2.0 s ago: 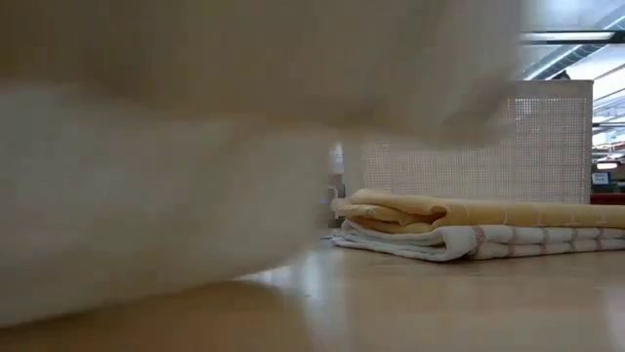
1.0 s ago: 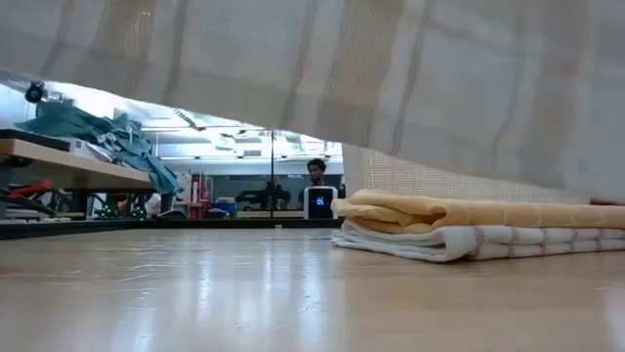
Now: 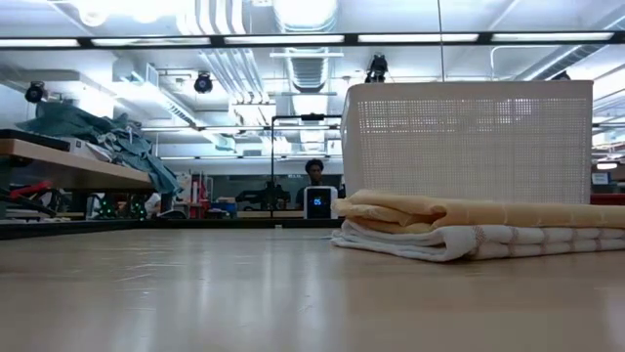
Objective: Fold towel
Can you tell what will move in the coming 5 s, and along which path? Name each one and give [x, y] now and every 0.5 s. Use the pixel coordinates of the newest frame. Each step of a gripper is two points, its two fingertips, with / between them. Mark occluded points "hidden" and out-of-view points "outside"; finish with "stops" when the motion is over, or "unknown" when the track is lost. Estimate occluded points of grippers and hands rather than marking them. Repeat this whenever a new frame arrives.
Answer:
beige plaid towel: hidden [295, 97] [314, 188] [318, 215] [320, 238] [322, 256] [322, 256] [322, 256] [322, 256] [320, 254] [318, 253]
robot's left gripper: outside outside [82, 42]/[82, 42] [103, 135]/[103, 134] [91, 168]/[93, 164] [93, 84]/[85, 68] [130, 212]/[116, 210] [96, 283]/[62, 296] [75, 277]/[64, 281] [87, 218]/[87, 218] [96, 203]/[92, 204]
robot's right gripper: outside outside [507, 14]/[507, 14] [476, 80]/[483, 79] [463, 82]/[473, 76] [474, 74]/[463, 79] [576, 175]/[537, 171] outside outside/[608, 236] [605, 211]/[605, 211] outside

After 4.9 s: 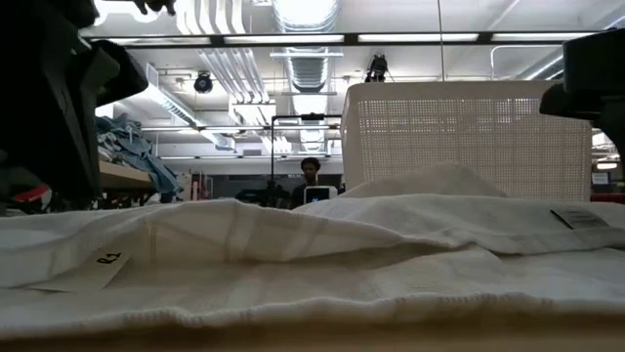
beige plaid towel: [317, 252] [320, 254] [315, 246] [327, 244] [327, 244] [327, 244] [304, 216] [283, 171] [269, 152] [269, 147] [284, 149]
robot's left gripper: [98, 208]/[98, 208] [110, 272]/[80, 291] [96, 230]/[95, 231] [141, 156]/[137, 156] [128, 239]/[88, 250] [125, 274]/[118, 278] [88, 180]/[88, 181] outside [82, 3]/[82, 3] outside outside
robot's right gripper: outside outside/[577, 237] [547, 211]/[547, 210] [516, 141]/[516, 141] [498, 128]/[498, 128] [500, 130]/[500, 130] [508, 119]/[508, 119] [489, 44]/[488, 44] outside outside outside

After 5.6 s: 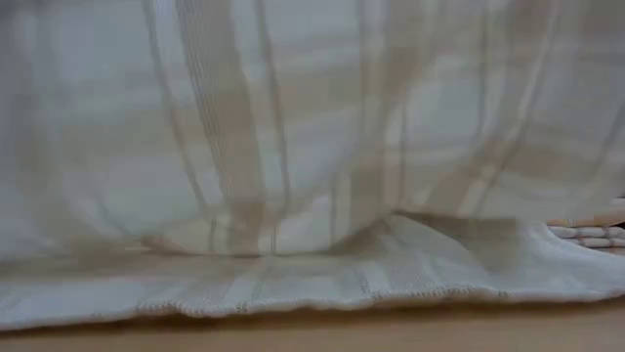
beige plaid towel: [303, 152] [319, 251] [322, 274] [322, 274] [322, 274] [322, 274] [322, 274] [318, 272] [326, 262] [334, 255] [341, 258]
robot's left gripper: outside outside [68, 122]/[67, 120] [59, 191]/[65, 185] [55, 213]/[64, 207] [48, 235]/[61, 230] [56, 228]/[66, 222] [85, 207]/[90, 202] [104, 193]/[108, 187] [125, 165]/[129, 159] [125, 146]/[129, 139]
robot's right gripper: outside outside [497, 115]/[486, 112] [485, 150]/[486, 152] [476, 159]/[486, 163] [447, 143]/[462, 149] [441, 168]/[460, 178] [439, 197]/[457, 204] [424, 168]/[425, 168] [433, 115]/[433, 115] [439, 112]/[439, 112]

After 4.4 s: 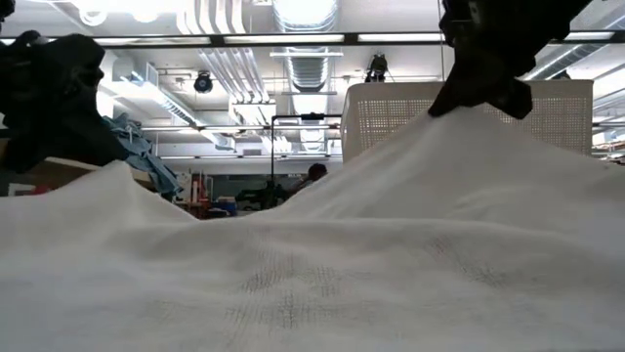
beige plaid towel: [332, 254] [342, 256] [337, 266] [337, 266] [336, 266] [332, 262] [323, 237] [316, 200] [306, 188] [316, 209] [337, 238]
robot's left gripper: [125, 165]/[130, 158] [128, 147]/[132, 139] [115, 172]/[120, 166] [102, 208]/[117, 203] [113, 223]/[128, 218] [137, 195]/[138, 195] [140, 162]/[140, 162] [145, 132]/[145, 132] [143, 76]/[143, 76] [131, 135]/[134, 134] [127, 177]/[133, 175]
robot's right gripper: [429, 118]/[429, 118] [437, 102]/[437, 102] [439, 140]/[439, 140] [439, 146]/[439, 146] [439, 146]/[439, 146] [438, 146]/[438, 146] [414, 105]/[414, 105] [413, 55]/[413, 55] [422, 58]/[422, 58] [416, 69]/[418, 70] [420, 76]/[428, 80]

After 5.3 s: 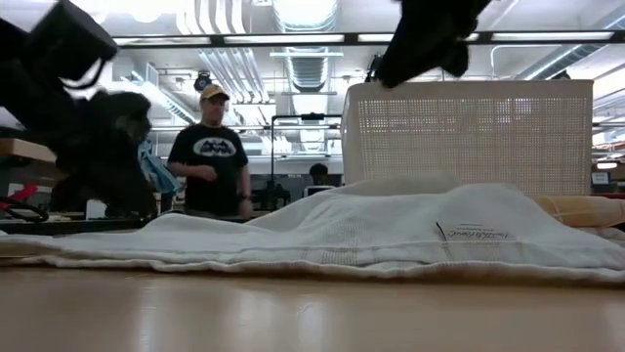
beige plaid towel: [337, 238] [337, 250] [337, 262] [337, 274] [329, 274] stops
robot's left gripper: [154, 206]/[158, 200] [108, 260]/[112, 257] [153, 173]/[154, 172] [174, 223]/[174, 223] [118, 248]/[118, 248] [163, 179]/[164, 179] [129, 264]/[129, 264] [47, 260]/[47, 260] outside [195, 222]/[195, 221] [144, 257]/[144, 257]
robot's right gripper: [380, 73]/[385, 80] [378, 216]/[378, 216] [459, 188]/[459, 188] [389, 171]/[389, 171] [464, 207]/[464, 207] [414, 174]/[414, 174] [391, 193]/[391, 193] [460, 247]/[460, 247] [419, 190]/[419, 190] [382, 212]/[382, 212] [422, 226]/[422, 226]

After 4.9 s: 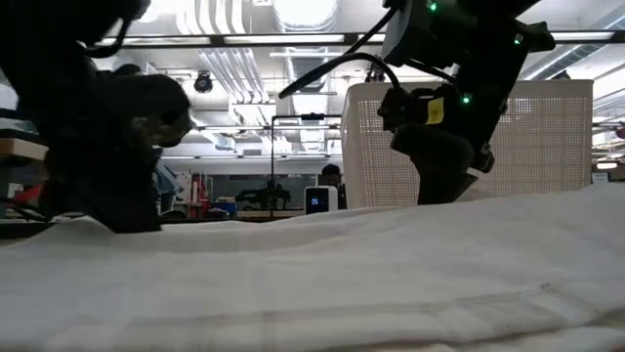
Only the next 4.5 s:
beige plaid towel: [327, 276] [327, 272] [327, 272] [327, 272] [327, 272] [327, 272] [324, 261] [310, 207] [296, 153] [286, 155]
robot's left gripper: [153, 264]/[153, 264] [116, 251]/[116, 251] [113, 239]/[113, 239] [30, 163]/[30, 163] outside outside outside outside outside outside
robot's right gripper: [424, 226]/[424, 226] [405, 198]/[405, 198] [447, 161]/[447, 161] [565, 122]/[565, 122] outside outside outside outside outside outside

